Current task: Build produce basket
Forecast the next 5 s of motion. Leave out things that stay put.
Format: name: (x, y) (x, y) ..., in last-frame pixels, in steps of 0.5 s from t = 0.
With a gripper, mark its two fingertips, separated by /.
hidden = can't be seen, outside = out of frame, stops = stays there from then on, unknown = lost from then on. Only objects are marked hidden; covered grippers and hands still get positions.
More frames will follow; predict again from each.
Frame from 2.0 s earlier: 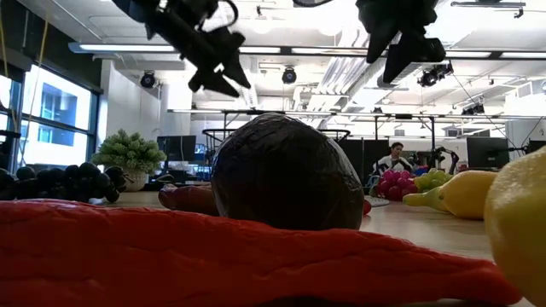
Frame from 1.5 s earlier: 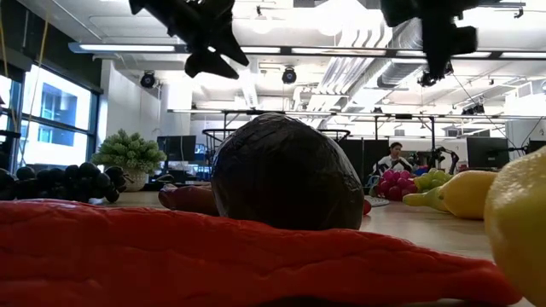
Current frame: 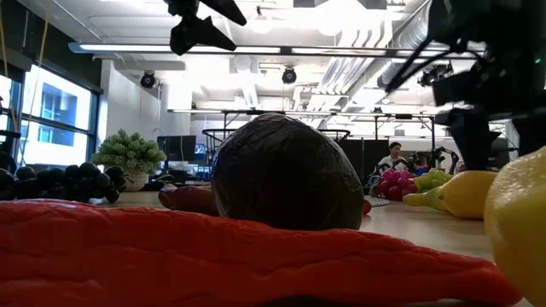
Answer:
yellow banana: (442, 200) (442, 200) (442, 200) (445, 199) (431, 174) (405, 135) (376, 100) (343, 88) (322, 105) (318, 130) hidden
robot's left gripper: (239, 51)/(248, 30) (238, 54)/(248, 35) (237, 58)/(247, 42) (235, 65)/(245, 53) (229, 72)/(239, 64) (221, 77)/(231, 73) (214, 79)/(224, 76) stops
robot's right gripper: (519, 188)/(479, 182) (511, 187)/(475, 186) (525, 198)/(487, 198) (510, 206)/(499, 205) (467, 190)/(467, 189) (380, 135)/(387, 139) (353, 80)/(360, 84) (335, 62)/(341, 67) (310, 97)/(317, 101) (305, 126)/(311, 129) (305, 132)/(321, 140)

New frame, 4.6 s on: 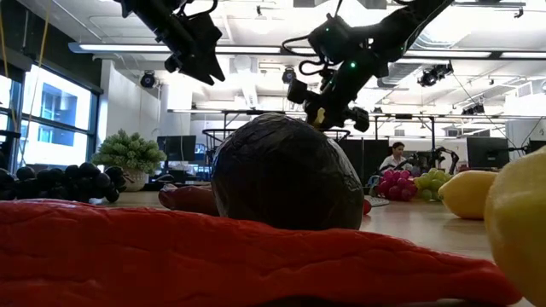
reddish-purple eggplant: (218, 200) (218, 200) (218, 200) (218, 200) (218, 200) (218, 200) (218, 200) (218, 200) (217, 192) (209, 155) (218, 104)
robot's left gripper: (212, 82)/(222, 79) (213, 82)/(223, 79) (211, 86)/(221, 83) (227, 77)/(235, 68) (239, 50)/(238, 36) (240, 64)/(223, 49) (233, 128)/(208, 122) (229, 185)/(202, 189) (223, 211)/(204, 217) (212, 196)/(205, 196) (227, 127)/(222, 124)
robot's right gripper: (306, 128)/(313, 131) (305, 132)/(322, 140) (313, 106)/(329, 114) (326, 77)/(342, 87) (333, 60)/(348, 72) (332, 54)/(347, 68) (332, 47)/(346, 62) stops

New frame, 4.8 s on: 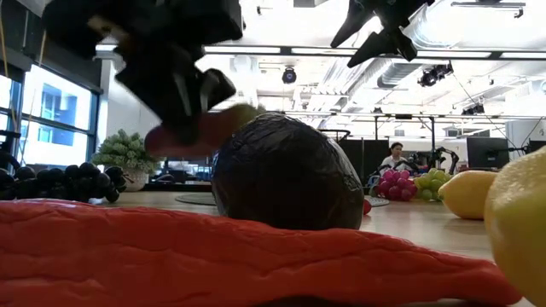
reddish-purple eggplant: (205, 132) (227, 99) (244, 91) (245, 90) (245, 104) hidden hidden hidden hidden hidden hidden
robot's left gripper: (218, 154)/(212, 152) (243, 100)/(241, 98) (250, 97)/(252, 96) (249, 93)/(253, 91) (248, 107)/(252, 103) (243, 130)/(252, 125) (241, 130)/(253, 122) (243, 84)/(252, 73) (230, 59)/(238, 45) stops
robot's right gripper: (334, 49)/(347, 64) (334, 49)/(347, 65) (334, 48)/(347, 65) (355, 69)/(372, 85) (390, 83)/(408, 99) (406, 90)/(426, 105) (423, 81)/(439, 99) (442, 61)/(436, 84) (471, 115)/(452, 126) (495, 170)/(472, 170) (501, 206)/(477, 198)

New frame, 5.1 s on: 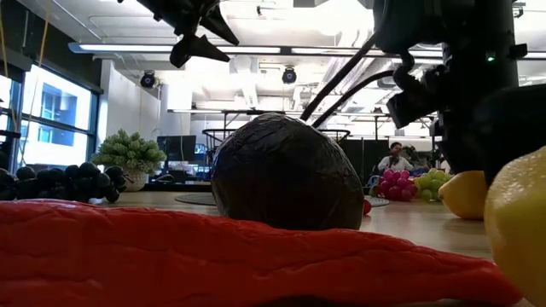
yellow mango: (477, 194) (468, 184) (378, 142) (311, 107) (291, 99) hidden hidden hidden hidden hidden hidden
robot's left gripper: (230, 60)/(238, 46) (224, 64)/(233, 55) (216, 64)/(225, 62) (211, 69)/(219, 68) (202, 83)/(208, 82) (197, 86)/(205, 84) (196, 86)/(203, 85) (197, 86)/(204, 85) (191, 93)/(202, 87) (171, 105)/(176, 97) (151, 106)/(151, 96)
robot's right gripper: (500, 210)/(477, 201) (481, 199)/(472, 196) (381, 155)/(384, 158) (301, 104)/(309, 111) (281, 99)/(289, 105) (284, 126)/(291, 130) (291, 141)/(298, 146) (287, 140)/(298, 147) (279, 114)/(292, 123) (281, 93)/(294, 101) (296, 92)/(306, 98)

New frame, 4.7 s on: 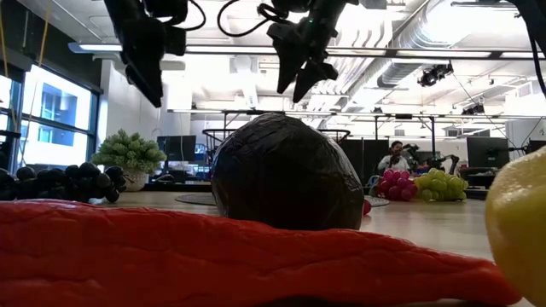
black grape bunch: (65, 184) (65, 184) (65, 184) (65, 184) (68, 185) (85, 184) (147, 154) (218, 93) (228, 80) (239, 76) (260, 93)
robot's left gripper: (160, 107)/(163, 98) (141, 113)/(138, 102) (98, 145)/(89, 139) (83, 171)/(76, 168) (92, 193)/(91, 197) (115, 197)/(115, 197) (168, 164)/(168, 164) (232, 84)/(233, 83) (233, 71)/(233, 71) (241, 64)/(242, 64) (263, 85)/(263, 85)
robot's right gripper: (283, 93)/(295, 101) (306, 88)/(315, 94) (312, 86)/(319, 92) (312, 87)/(319, 92) (312, 87)/(319, 92) (313, 85)/(321, 90) (326, 68)/(335, 74) (330, 65)/(340, 71) (329, 66)/(341, 72) (331, 68)/(346, 72) (333, 69)/(347, 73)

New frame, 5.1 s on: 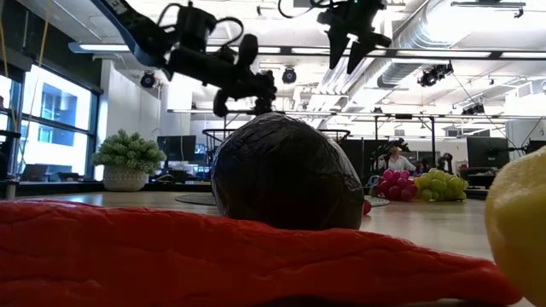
black grape bunch: (264, 98) (269, 124) hidden hidden hidden hidden hidden hidden hidden hidden hidden
robot's left gripper: (267, 89)/(268, 89) (272, 118)/(273, 117) (273, 128)/(274, 126) (271, 131)/(277, 124) (273, 132)/(281, 123) (275, 113)/(283, 106) (252, 73)/(259, 68) (231, 52)/(237, 46) (223, 51)/(229, 45) (226, 53)/(232, 46) (228, 45)/(233, 34)
robot's right gripper: (333, 69)/(348, 73) (336, 72)/(350, 75) (339, 73)/(353, 77) (341, 74)/(355, 77) (342, 75)/(356, 77) (348, 76)/(361, 79) (345, 71)/(359, 77) (343, 60)/(357, 68) (340, 45)/(356, 59) (355, 13)/(366, 39) outside/(389, 14)

